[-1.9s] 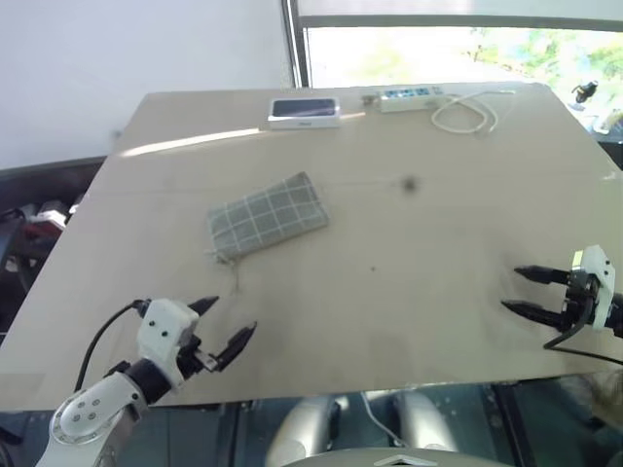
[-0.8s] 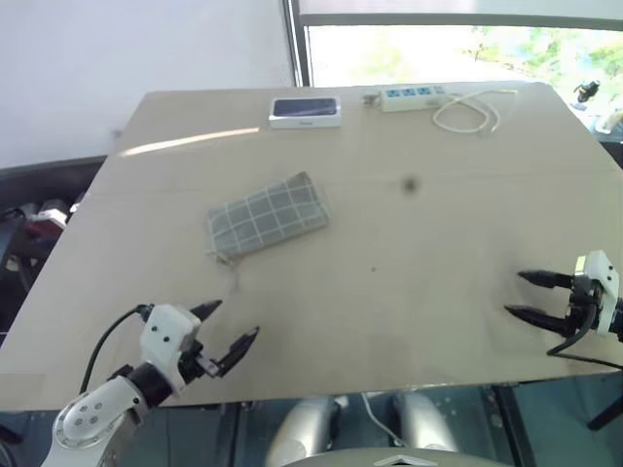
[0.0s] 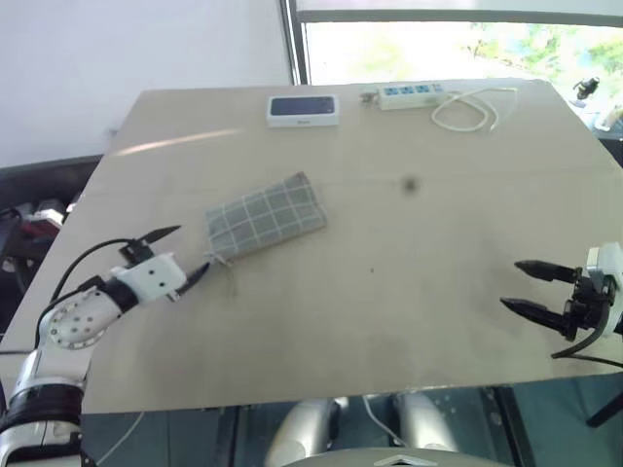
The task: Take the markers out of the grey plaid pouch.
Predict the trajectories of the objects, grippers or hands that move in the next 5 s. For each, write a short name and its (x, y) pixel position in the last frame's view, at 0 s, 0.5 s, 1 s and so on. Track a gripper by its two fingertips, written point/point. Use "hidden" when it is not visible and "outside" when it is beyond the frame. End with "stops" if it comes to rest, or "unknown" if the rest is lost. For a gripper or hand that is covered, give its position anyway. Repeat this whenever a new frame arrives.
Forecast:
grey plaid pouch: (268, 217) (292, 211) (316, 204) (345, 196) (368, 208) (379, 212) (382, 209) (390, 211) (395, 210) (402, 210) (404, 212)
left gripper: (181, 226)/(209, 263) (227, 220)/(244, 246) (272, 214)/(279, 229) (316, 206)/(314, 212) (340, 218)/(339, 223) (351, 221)/(350, 226) (353, 219)/(352, 224) (354, 217)/(354, 222) (357, 218)/(357, 223) (363, 220)/(363, 225) (365, 223)/(365, 228)
right gripper: (514, 264)/(499, 300) (490, 249)/(473, 284) (466, 234)/(447, 269) (428, 220)/(406, 250) (395, 236)/(374, 265) (375, 251)/(365, 266) (398, 240)/(395, 244) (473, 221)/(471, 225) (447, 221)/(438, 230) (428, 217)/(426, 220) (430, 214)/(428, 217)

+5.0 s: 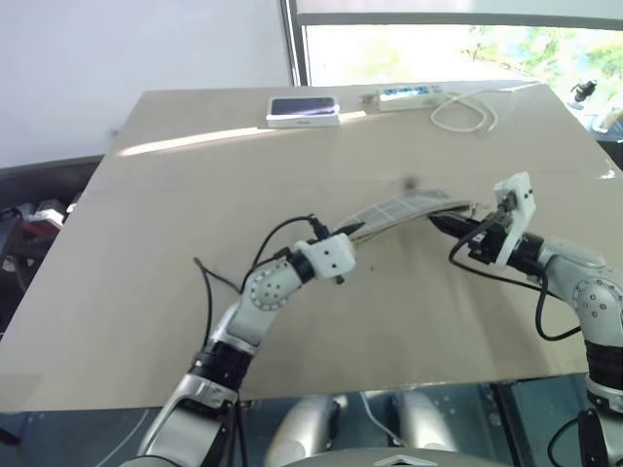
grey plaid pouch: (404, 212) (406, 219) (409, 225) (421, 232) (430, 239) (426, 241) (428, 240) (436, 238) (432, 233) (425, 226) (431, 216)
left gripper: (365, 223)/(365, 228) (373, 226)/(373, 231) (380, 229)/(380, 234) (385, 243)/(386, 248) (397, 253)/(399, 257) (399, 258)/(401, 262) (399, 256)/(401, 260) (403, 249)/(405, 253) (394, 240)/(396, 245) (386, 236)/(388, 241) (391, 231)/(393, 236)
right gripper: (430, 214)/(428, 217) (417, 222)/(415, 226) (408, 230)/(405, 239) (426, 233)/(425, 248) (434, 238)/(434, 254) (420, 243)/(420, 258) (417, 243)/(417, 256) (426, 241)/(426, 251) (422, 235)/(420, 243) (417, 233)/(414, 240) (424, 230)/(421, 237)

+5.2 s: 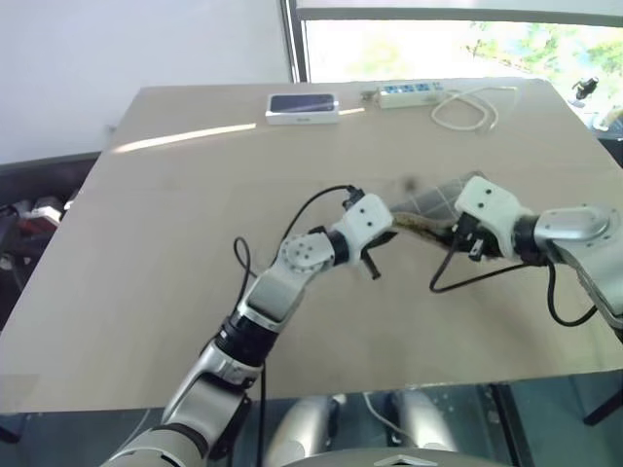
grey plaid pouch: (436, 211) (409, 198) (390, 190) (380, 189) (389, 196) (399, 204) (408, 213) (413, 221) (411, 229) stops
green highlighter marker: (436, 230) hidden (468, 246) (494, 251) (502, 254) (507, 256) (507, 256) (507, 256) (507, 256) hidden hidden
left gripper: (395, 228)/(398, 233) (373, 216)/(376, 220) (355, 209)/(358, 214) (344, 207)/(347, 212) (352, 215)/(355, 220) (361, 223)/(363, 227) (372, 230)/(374, 234) (378, 237)/(380, 241) (385, 247)/(386, 251) (381, 252)/(383, 257) (380, 252)/(382, 256)
right gripper: (428, 228)/(425, 234) (441, 234)/(438, 242) (470, 246)/(466, 255) (497, 243)/(489, 256) (471, 205)/(453, 231) (445, 179)/(423, 210) (418, 198)/(413, 210) (398, 219)/(392, 232) (393, 224)/(393, 243) (386, 224)/(387, 243) (391, 228)/(392, 243)

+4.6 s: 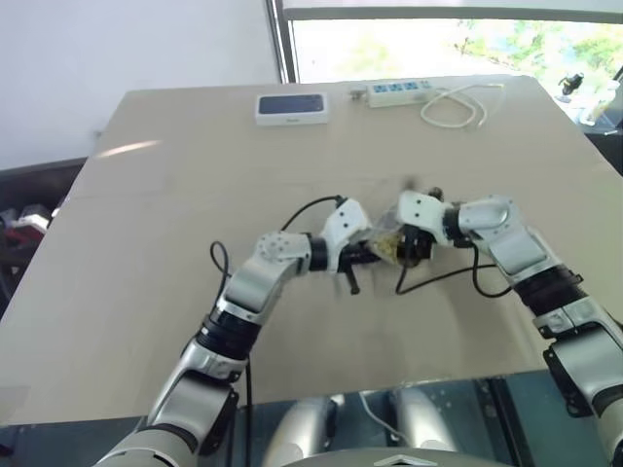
grey plaid pouch: (404, 229) (408, 230) (413, 231) (421, 235) (421, 233) (416, 223) (410, 213) (406, 214) (408, 222) (407, 223) (404, 214)
left gripper: (380, 253)/(382, 258) (381, 251)/(382, 256) (381, 249)/(383, 254) (386, 252)/(388, 257) (389, 252)/(391, 257) (388, 243)/(390, 248) (388, 233)/(390, 238) (381, 233)/(383, 238) (377, 240)/(379, 244) (376, 240)/(377, 245) (375, 227)/(375, 233)
right gripper: (386, 224)/(388, 243) (392, 229)/(393, 243) (398, 234)/(397, 243) (405, 239)/(403, 247) (411, 238)/(409, 246) (415, 229)/(413, 235) (420, 219)/(418, 225) (416, 216)/(414, 225) (405, 219)/(402, 233) (397, 219)/(393, 235) (387, 212)/(384, 227)

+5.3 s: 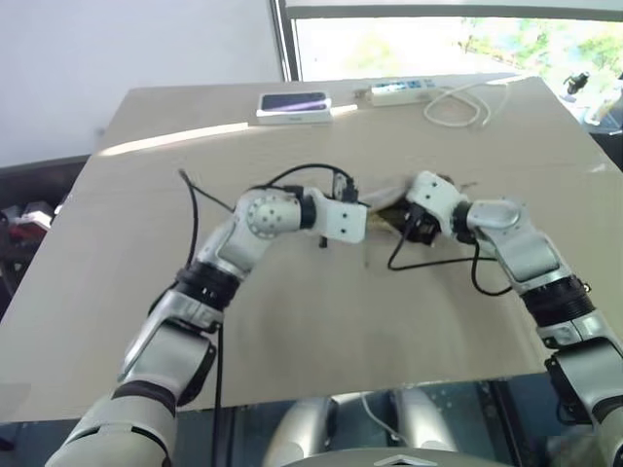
grey plaid pouch: (404, 205) (404, 200) (399, 204) (401, 205) (404, 205) (403, 210) (402, 206) (398, 200) (394, 195) stops
right gripper: (382, 200)/(378, 214) (382, 196)/(378, 207) (375, 201)/(372, 214) (377, 203)/(374, 214) (379, 205)/(376, 213) (382, 209)/(379, 218) (384, 205)/(381, 214) (381, 198)/(378, 208) (377, 194)/(374, 203) stops

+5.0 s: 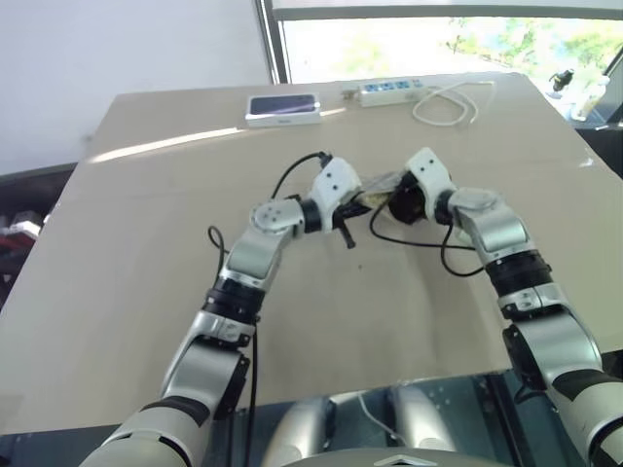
grey plaid pouch: (395, 195) (409, 199) (417, 204) (423, 214) (437, 214) (443, 222) (456, 238) (461, 240) (462, 237) (453, 253) (447, 259)
green highlighter marker: (493, 251) (493, 251) (496, 251) (496, 251) (497, 251) (503, 253) (503, 253) (503, 253) (508, 260) stops
left gripper: (370, 205)/(372, 209) (377, 202)/(379, 206) (386, 199)/(388, 203) (392, 210)/(394, 213) (400, 220)/(402, 223) (406, 237)/(408, 241) (425, 255)/(427, 259) (441, 265)/(443, 269) (434, 251)/(436, 255) (423, 261)/(425, 265) (420, 272)/(422, 276)
right gripper: (379, 193)/(376, 202) (395, 190)/(391, 197) (406, 192)/(402, 203) (407, 205)/(407, 213) (421, 203)/(418, 213) (430, 222)/(426, 235) (445, 242)/(441, 251) (450, 246)/(450, 258) (458, 239)/(458, 251) (444, 251)/(444, 263) (436, 257)/(436, 268)

